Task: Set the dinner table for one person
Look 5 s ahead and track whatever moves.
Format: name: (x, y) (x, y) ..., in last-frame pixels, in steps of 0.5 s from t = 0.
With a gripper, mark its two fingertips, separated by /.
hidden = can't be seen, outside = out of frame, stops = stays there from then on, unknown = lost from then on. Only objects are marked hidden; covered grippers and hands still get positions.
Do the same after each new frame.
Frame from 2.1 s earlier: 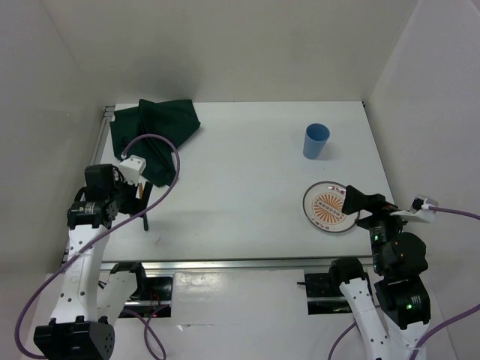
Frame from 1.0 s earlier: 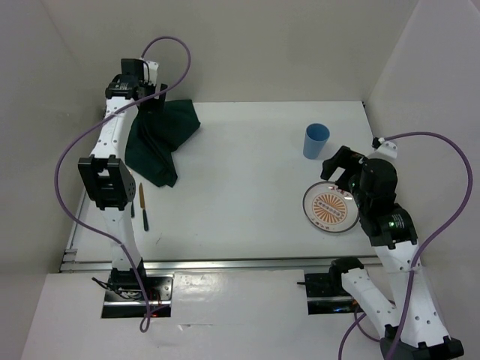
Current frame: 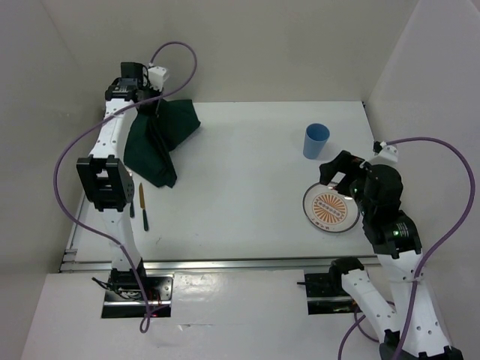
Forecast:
dark green cloth placemat: (155, 137) (180, 177) (203, 218) (194, 206) (189, 201) (191, 199) (202, 199) (204, 199) (204, 199) (192, 186) (202, 197)
robot's left gripper: (158, 112)/(158, 112) (173, 112)/(173, 112) (180, 158)/(180, 158) (186, 143)/(186, 143) (176, 138)/(176, 138) (169, 146)/(169, 146) (169, 154)/(169, 154) (169, 155)/(169, 155) (169, 155)/(169, 155) (160, 141)/(160, 141) (146, 153)/(146, 153)
robot's right gripper: (321, 165)/(346, 173) (300, 153)/(324, 158) (277, 173)/(299, 172) (206, 226)/(225, 208) (197, 259)/(210, 238) (224, 225)/(225, 224) (222, 225)/(240, 210) (209, 262)/(222, 245) (216, 251)/(217, 250) (240, 194)/(241, 193) (257, 183)/(259, 183)

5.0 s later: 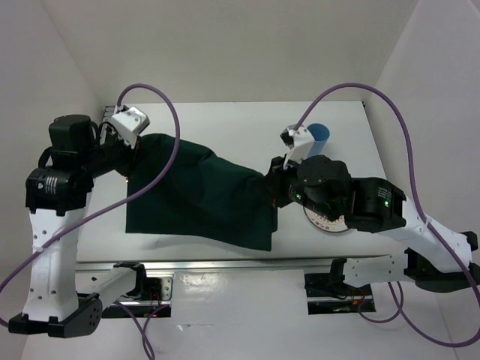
dark green cloth placemat: (201, 195) (209, 216) (212, 213) (218, 200) (221, 188) (221, 187) (221, 187) (221, 187) (221, 187) (221, 186) (222, 183)
robot's left gripper: (147, 152)/(147, 152) (162, 175)/(162, 175) (165, 174)/(165, 174) (171, 165)/(171, 165) (159, 140)/(180, 144) (150, 194)/(171, 196) (148, 211)/(167, 212) (145, 218)/(162, 221) (150, 223)/(160, 225) (159, 226)/(159, 226) (162, 204)/(162, 204)
robot's right gripper: (257, 182)/(258, 182) (252, 196)/(253, 196) (227, 191)/(229, 191) (270, 153)/(272, 153) (261, 135)/(284, 136) (266, 194)/(287, 197) (268, 217)/(286, 222) (266, 224)/(284, 230) (267, 221)/(284, 227) (277, 223)/(277, 223) (271, 192)/(271, 192)

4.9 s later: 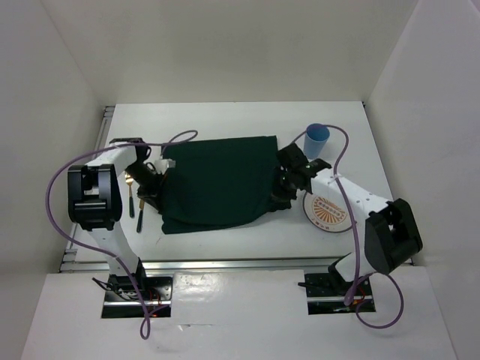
dark green cloth placemat: (222, 183) (223, 182) (225, 184) (227, 184) (230, 187) (233, 189) stops
plate with orange sunburst pattern: (331, 207) (331, 207) (331, 207) (331, 207) (332, 207) (335, 207) (338, 208) (343, 208) stops
robot's left gripper: (161, 211)/(161, 211) (162, 208)/(162, 208) (151, 213)/(169, 219) (155, 198)/(174, 203) (156, 196)/(175, 201) (145, 179)/(167, 187) (142, 179)/(164, 186) (142, 186)/(164, 192) (143, 188)/(165, 194) (147, 188)/(168, 194) (147, 189)/(168, 194)
robot's right gripper: (272, 200)/(272, 200) (281, 195)/(281, 195) (284, 205)/(299, 210) (280, 197)/(293, 200) (288, 209)/(288, 209) (292, 212)/(292, 212) (286, 207)/(297, 212) (309, 169)/(329, 181) (346, 187)/(360, 207) (337, 214)/(342, 237) (333, 215)/(335, 236)

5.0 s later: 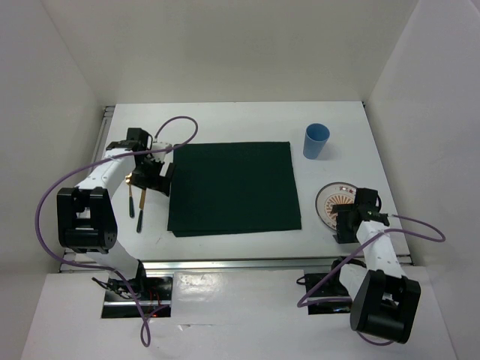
plate with orange sunburst pattern: (343, 208) (345, 198) (348, 185) (344, 135) (239, 142) (222, 187) (231, 195) (235, 193) stops
robot's left gripper: (147, 189)/(168, 194) (145, 189)/(166, 194) (144, 189)/(166, 194) (142, 188)/(164, 193) (125, 185)/(148, 189) (126, 203)/(148, 208) (126, 208)/(148, 212) (127, 214)/(148, 218) (132, 218)/(144, 220) (137, 217)/(143, 218) (139, 220)/(145, 221)
robot's right gripper: (333, 214)/(335, 235) (333, 215)/(333, 215) (350, 203)/(350, 203) (354, 162)/(354, 162) (263, 146)/(263, 146) (245, 190)/(245, 190) (259, 195)/(259, 195) (258, 195)/(259, 196) (257, 184)/(265, 188) (259, 182)/(267, 186) (261, 180)/(270, 183)

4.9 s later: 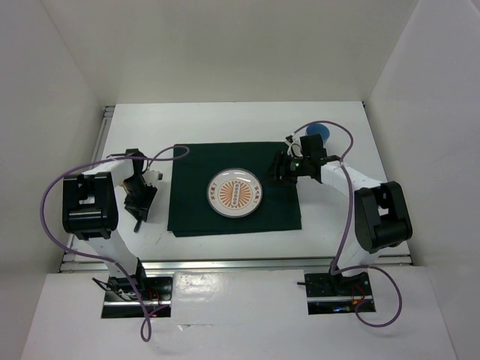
gold knife with dark handle: (143, 209) (151, 207) (162, 172) (179, 149) (191, 136) (194, 137) (196, 138) (197, 139) (208, 137) (257, 158) (275, 187)
robot's left gripper: (139, 219)/(146, 220) (146, 223)/(146, 223) (159, 191)/(159, 191) (190, 155)/(190, 155) (198, 161)/(198, 161) (198, 159)/(198, 159) (200, 161)/(200, 161) (200, 162)/(200, 162) (198, 157)/(202, 169) (153, 153)/(174, 159) (124, 186)/(146, 186)
robot's right gripper: (261, 181)/(269, 184) (262, 180)/(271, 183) (261, 179)/(270, 182) (215, 176)/(222, 172) (199, 168)/(205, 161) (204, 174)/(208, 166) (192, 180)/(195, 172) (193, 173)/(194, 170) (199, 163)/(201, 162) (259, 180)/(262, 180) (276, 210)/(279, 210)

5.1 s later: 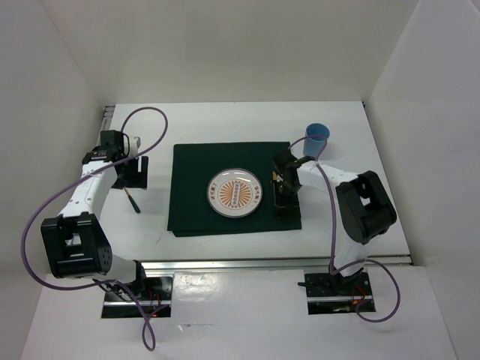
gold fork with dark handle: (127, 193) (127, 193) (127, 193) (127, 193) (128, 193) (132, 190) (141, 175) (187, 178) (188, 195) stops
robot's left gripper: (124, 187)/(145, 187) (122, 187)/(144, 188) (121, 189)/(143, 189) (121, 201)/(142, 197) (128, 205)/(138, 201) (133, 204)/(134, 203) (144, 179)/(146, 179) (189, 191)/(190, 191) (189, 206)/(190, 206) (189, 207)/(193, 207) (183, 200)/(197, 199)
robot's right gripper: (276, 215)/(279, 215) (275, 214)/(279, 214) (269, 197)/(283, 199) (268, 182)/(284, 184) (269, 181)/(285, 183) (270, 181)/(285, 183) (271, 178)/(287, 180) (276, 176)/(292, 179) (277, 176)/(293, 179) (278, 176)/(294, 179) (273, 159)/(295, 163)

